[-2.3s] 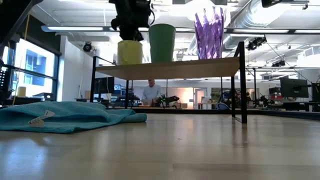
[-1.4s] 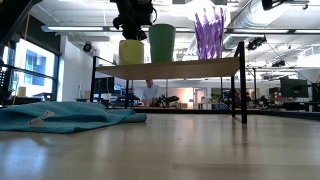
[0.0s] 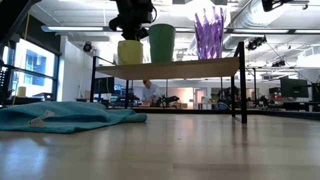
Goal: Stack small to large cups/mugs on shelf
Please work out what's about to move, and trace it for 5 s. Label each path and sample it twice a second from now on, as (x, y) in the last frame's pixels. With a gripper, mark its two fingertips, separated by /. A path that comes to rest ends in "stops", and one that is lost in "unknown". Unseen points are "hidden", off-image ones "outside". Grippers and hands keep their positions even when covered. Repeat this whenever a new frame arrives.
robot's left gripper: (137, 53)/(137, 53) (138, 53)/(138, 53) (138, 53)/(137, 53) (138, 53)/(137, 53) (137, 54)/(136, 53) (139, 53)/(138, 53) (139, 52)/(138, 52) (141, 42)/(140, 42) (141, 17)/(141, 17) outside outside

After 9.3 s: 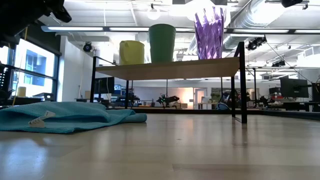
robot's left gripper: outside outside outside outside outside outside outside (84, 2)/outside (91, 26)/(90, 25) (89, 24)/(88, 22) (81, 4)/(79, 2)
robot's right gripper: outside outside outside (287, 4)/(279, 7) (264, 1)/(259, 4) (260, 8)/(256, 10) (255, 17)/(252, 19) (253, 18)/(251, 21) (251, 21)/(249, 23) stops

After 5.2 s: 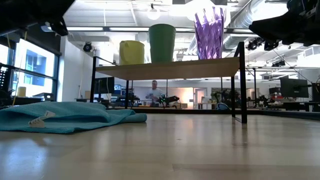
robot's left gripper: outside outside outside outside outside outside (67, 1)/outside (76, 24)/(73, 23) (73, 20)/(70, 19) (72, 19)/(69, 18) (78, 33)/(76, 32)
robot's right gripper: (251, 24)/(248, 26) (251, 24)/(249, 26) (251, 23)/(249, 25) (252, 20)/(250, 22) (252, 19)/(250, 22) (252, 23)/(249, 26) (252, 25)/(249, 27) (252, 31)/(249, 33) (254, 31)/(251, 34) (255, 30)/(252, 32) (255, 38)/(251, 41)

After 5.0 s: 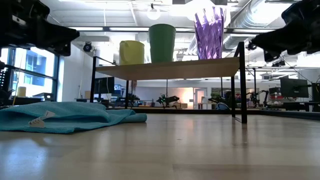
robot's right gripper: (255, 38)/(251, 41) (261, 45)/(256, 47) (261, 48)/(257, 50) stops

